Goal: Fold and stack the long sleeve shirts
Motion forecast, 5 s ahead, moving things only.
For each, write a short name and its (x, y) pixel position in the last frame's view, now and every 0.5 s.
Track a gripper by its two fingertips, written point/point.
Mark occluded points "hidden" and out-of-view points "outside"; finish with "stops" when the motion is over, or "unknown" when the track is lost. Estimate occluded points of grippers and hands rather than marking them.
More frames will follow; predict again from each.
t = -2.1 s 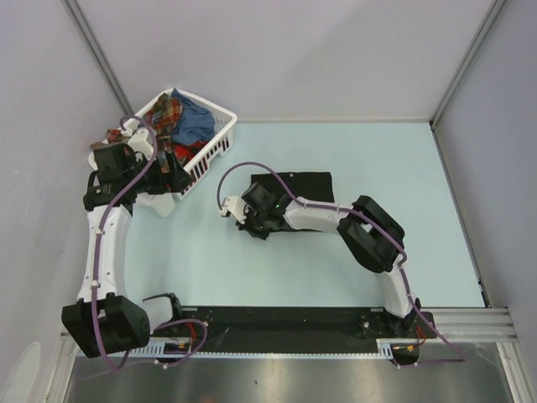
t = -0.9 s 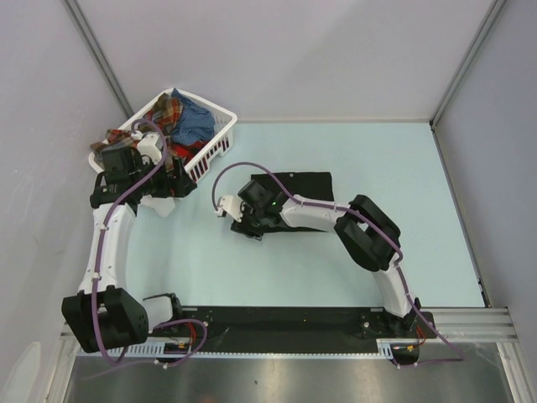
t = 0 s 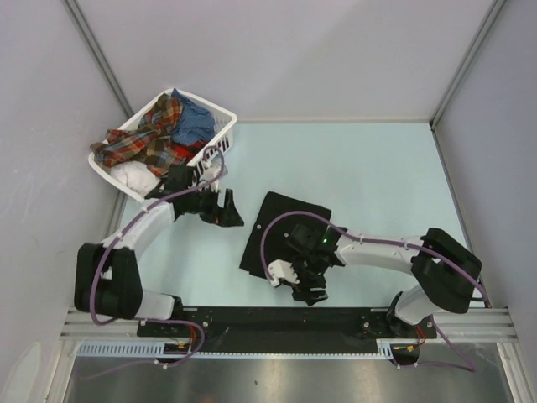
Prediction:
black buttoned shirt: (286, 239) (286, 239) (285, 239) (272, 221) (239, 171) (277, 216) (300, 233) (300, 233) (299, 232) (295, 238) (297, 240)
robot's left gripper: (227, 217)/(243, 222) (246, 229)/(256, 226) (265, 226)/(270, 224) (259, 207)/(259, 207) (256, 157)/(256, 157) (297, 237)/(297, 237) (319, 227)/(330, 245) (264, 203)/(274, 212) (278, 264)/(286, 270) (250, 220)/(261, 227) (255, 242)/(257, 243)
robot's right gripper: (309, 304)/(301, 285) (308, 257)/(311, 241) (304, 252)/(310, 241) (312, 237)/(323, 230) (334, 218)/(345, 229) (352, 217)/(359, 235) (351, 222)/(358, 242) (339, 225)/(341, 230) (298, 192)/(300, 193) (293, 198)/(303, 194) (328, 233)/(334, 232)

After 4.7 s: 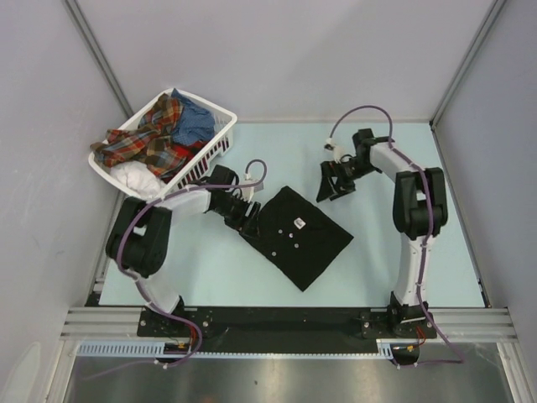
black buttoned shirt: (295, 238) (298, 242) (299, 243) (299, 243) (299, 243) (299, 241) (301, 236) (304, 230) stops
robot's left gripper: (248, 231)/(259, 237) (262, 261)/(265, 263) (242, 235)/(250, 240) (265, 219)/(268, 230) (264, 222)/(266, 232) (266, 224)/(266, 224) (269, 206)/(269, 206) (262, 197)/(265, 201) (277, 235)/(282, 242) (264, 243)/(269, 240) (318, 243)/(319, 261)
robot's right gripper: (317, 201)/(329, 199) (329, 231)/(330, 231) (332, 205)/(339, 201) (331, 228)/(337, 224) (333, 239)/(339, 235) (338, 235)/(338, 235) (342, 220)/(342, 220) (344, 210)/(345, 210) (318, 221)/(323, 221) (324, 233)/(328, 237) (360, 222)/(368, 234)

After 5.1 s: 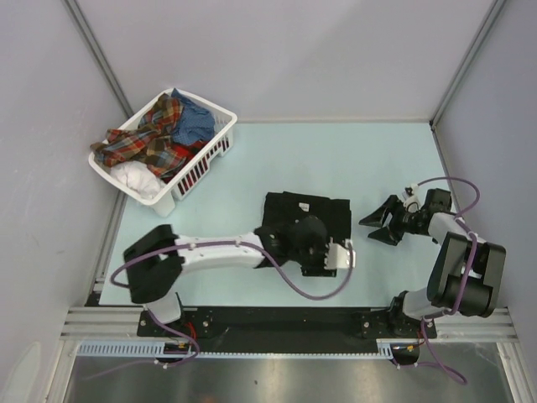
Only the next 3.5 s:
black buttoned shirt: (305, 227) (303, 222) (301, 219) (307, 214) (341, 189) (385, 167) (400, 162) (406, 161)
robot's left gripper: (327, 251)/(326, 269) (332, 254)/(332, 255) (330, 241)/(330, 241) (326, 235)/(327, 240) (306, 221)/(310, 248) (273, 222)/(281, 246) (266, 219)/(275, 242) (256, 208)/(269, 227)
robot's right gripper: (360, 222)/(369, 234) (358, 223)/(369, 242) (340, 218)/(348, 237) (331, 223)/(331, 224) (367, 173)/(367, 173) (412, 167)/(412, 167) (429, 164)/(429, 164) (427, 151)/(452, 150)

